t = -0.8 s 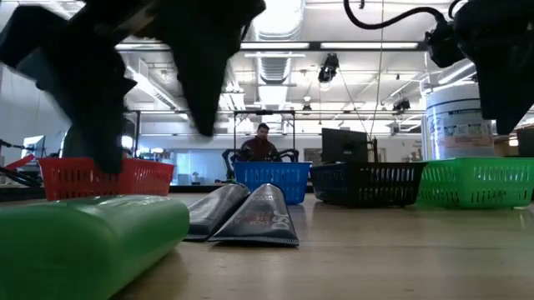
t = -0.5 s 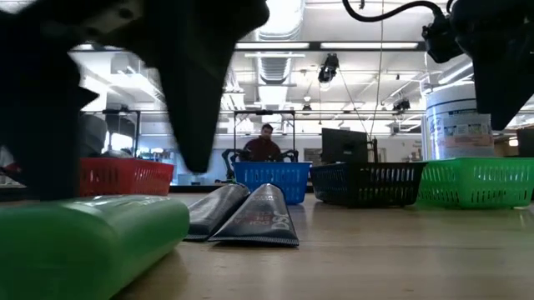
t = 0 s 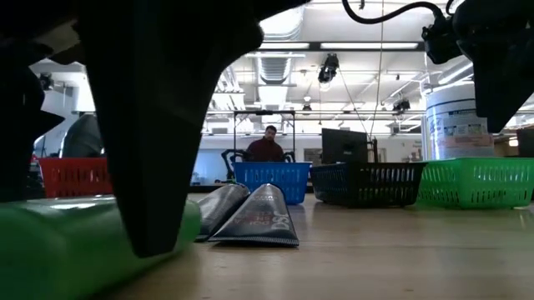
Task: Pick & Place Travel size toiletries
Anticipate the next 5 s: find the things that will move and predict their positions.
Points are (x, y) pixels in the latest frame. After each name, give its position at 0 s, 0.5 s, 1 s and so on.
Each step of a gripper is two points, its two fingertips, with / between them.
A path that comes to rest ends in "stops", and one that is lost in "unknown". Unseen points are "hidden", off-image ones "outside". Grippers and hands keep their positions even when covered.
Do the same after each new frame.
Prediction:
green plastic bottle: (90, 249) (181, 112) (264, 5) (304, 12) (310, 5) (318, 14) (348, 95) hidden hidden hidden hidden
dark gray toiletry tube: (203, 216) (203, 216) (203, 216) (203, 216) (203, 216) (203, 216) (203, 216) (203, 216) (189, 216) hidden hidden
dark DSC tube with red lettering: (261, 219) (261, 219) (261, 219) (261, 219) (261, 219) (261, 219) (261, 219) (261, 219) (270, 220) (276, 220) (276, 220)
robot's left gripper: outside/(172, 296) (123, 244)/(161, 237) (274, 31)/(282, 12) (295, 40)/(294, 36) (304, 30)/(306, 23) (300, 26)/(303, 20) (194, 60)/(224, 43) (176, 157)/(216, 135) (213, 208)/(264, 189) (215, 207)/(233, 205) (267, 124)/(280, 119)
robot's right gripper: (484, 118)/(494, 131) (521, 94)/(514, 120) outside/(398, 37) outside/(368, 46) outside/(339, 43) outside/(337, 28) (381, 103)/(390, 108) (343, 148)/(367, 155) (359, 112)/(393, 117) (371, 102)/(397, 108) (377, 75)/(400, 85)

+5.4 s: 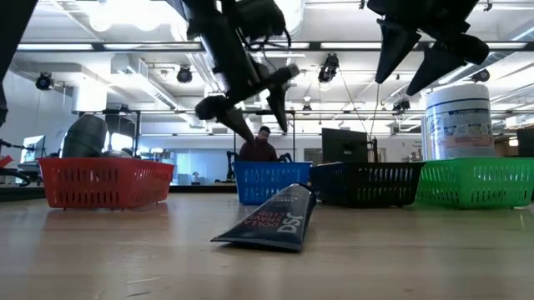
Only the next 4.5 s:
dark DSC tube with red lettering: (276, 220) (280, 182) (285, 145) (283, 122) hidden hidden hidden hidden hidden hidden
robot's left gripper: (257, 144)/(286, 133) (244, 175)/(306, 142) (265, 226)/(314, 229) (293, 116)/(308, 112) (260, 152)/(291, 147) (221, 43)/(240, 11) (156, 26)/outside (131, 51)/(114, 13) (120, 89)/(119, 56) (118, 118)/(121, 84)
robot's right gripper: (378, 83)/(406, 94) (389, 88)/(414, 96) (398, 89)/(417, 94) (434, 51)/(451, 66) (434, 61)/(455, 75) outside/(457, 4) outside (407, 3)/(390, 43) (401, 64)/(392, 99) (417, 69)/(410, 110)

